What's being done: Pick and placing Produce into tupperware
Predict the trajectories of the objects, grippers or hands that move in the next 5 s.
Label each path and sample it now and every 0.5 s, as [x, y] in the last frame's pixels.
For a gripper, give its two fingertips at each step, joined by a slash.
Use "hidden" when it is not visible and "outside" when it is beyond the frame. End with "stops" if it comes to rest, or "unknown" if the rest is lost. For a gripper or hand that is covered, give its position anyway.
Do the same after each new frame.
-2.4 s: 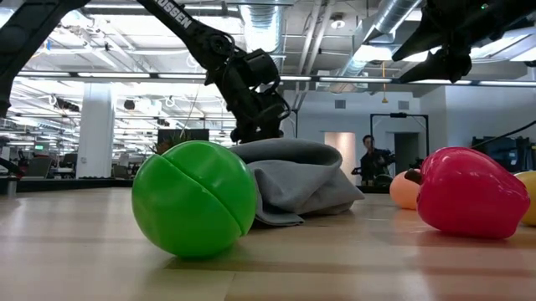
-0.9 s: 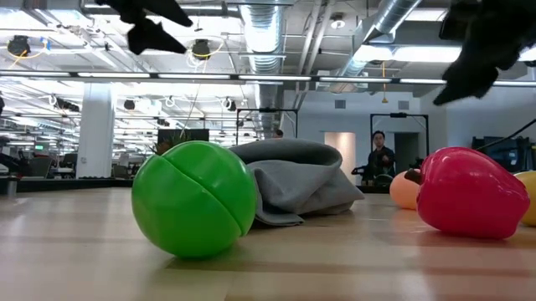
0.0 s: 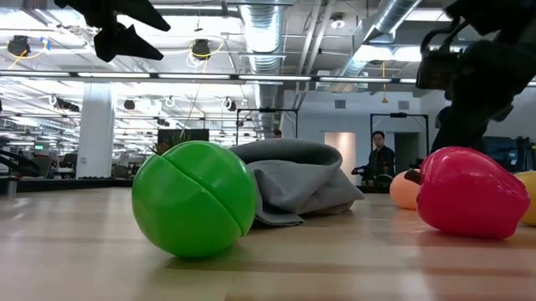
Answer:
orange toy peach: [410, 190] [410, 190] [410, 190] [410, 190] [410, 190] [410, 190] [406, 184] [401, 177] [375, 112] [348, 72] [325, 77]
robot's left gripper: [164, 57]/[169, 30] [162, 54]/[166, 26] [162, 55]/[166, 27] [162, 55]/[166, 27] [162, 55]/[166, 27] [162, 55]/[166, 27] [162, 55]/[166, 27] [161, 55]/[166, 26] [161, 55]/[165, 25] [161, 54]/[164, 24] [159, 51]/[161, 21]
robot's right gripper: [436, 148]/[429, 164] [418, 173]/[417, 185] [412, 174]/[412, 187] [417, 187]/[414, 195] [407, 198]/[407, 205] [407, 200]/[408, 204] [401, 193]/[402, 200] [397, 183]/[398, 194] [367, 119]/[368, 139] [336, 58]/[339, 81] [311, 66]/[315, 88]

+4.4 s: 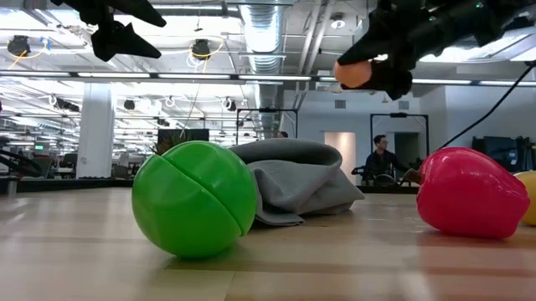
orange toy peach: [353, 72] [329, 72] [308, 96] [308, 131] [301, 139] [307, 147] hidden hidden hidden hidden hidden
robot's right gripper: [341, 64]/[343, 87] [317, 62]/[321, 84] [296, 87]/[301, 107] [294, 123]/[303, 140] [287, 132]/[300, 143] [293, 142]/[307, 150] [292, 143]/[306, 151] [280, 149]/[294, 157] [276, 148]/[289, 156] stops

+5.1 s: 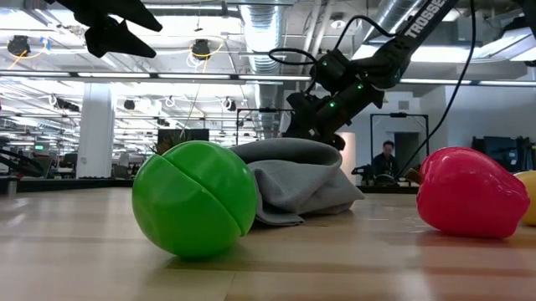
robot's right gripper: [278, 148]/[290, 159] [279, 146]/[293, 163] [286, 123]/[300, 138] [313, 84]/[323, 99] [387, 58]/[386, 77] [443, 40]/[432, 66] [490, 79]/[472, 103] outside/[504, 136] outside/[520, 166] outside/[515, 190] [527, 190]/[499, 189]

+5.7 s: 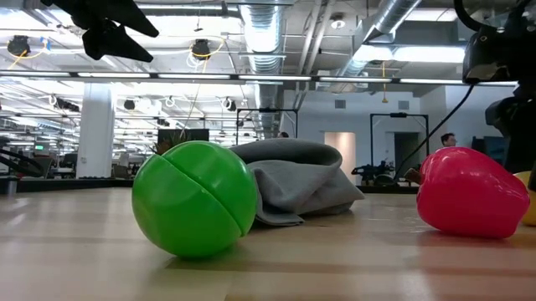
yellow toy lemon: [529, 198] [529, 198] [529, 198] [527, 199] [501, 168] [451, 123] [389, 97] [348, 95] [334, 103] [320, 112] [300, 119]
robot's right gripper: outside/[506, 192] outside/[525, 223] outside/[520, 222] outside/[519, 221] [512, 195]/[497, 196] [443, 130]/[444, 140] [380, 104]/[388, 112] [331, 101]/[342, 106] [323, 103]/[335, 107] [317, 108]/[328, 112] [292, 124]/[304, 131]

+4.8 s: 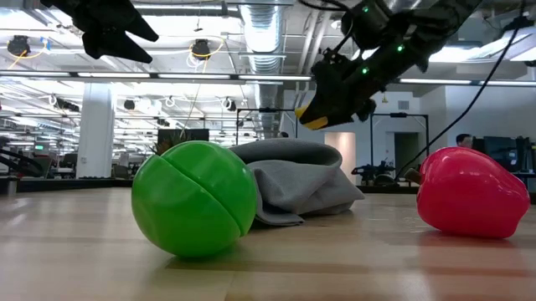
yellow toy lemon: [312, 117] [283, 121] [274, 131] [276, 137] [277, 138] [278, 139] [277, 131] [279, 132] hidden hidden hidden
robot's right gripper: [302, 120]/[313, 126] [274, 126]/[285, 133] [261, 133]/[273, 139] [269, 140]/[281, 146] [267, 138]/[278, 144] [269, 141]/[280, 147] [269, 133]/[280, 138] [271, 136]/[283, 140] [273, 138]/[285, 143] [266, 147]/[278, 151] [260, 154]/[272, 158]

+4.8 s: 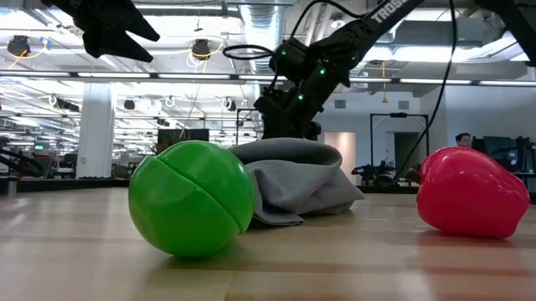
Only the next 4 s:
robot's left gripper: [153, 59]/[158, 39] [151, 62]/[156, 44] [151, 62]/[156, 44] [151, 62]/[156, 45] [154, 59]/[159, 39] [159, 51]/[163, 27] [163, 61]/[168, 42] [170, 64]/[175, 45] [169, 66]/[172, 49]
robot's right gripper: [260, 154]/[272, 158] [260, 150]/[272, 155] [260, 151]/[274, 158] [259, 142]/[273, 151] [277, 112]/[289, 120] [308, 75]/[312, 88] [372, 42]/[363, 70] [445, 22]/[417, 72] [486, 28]/[450, 89]

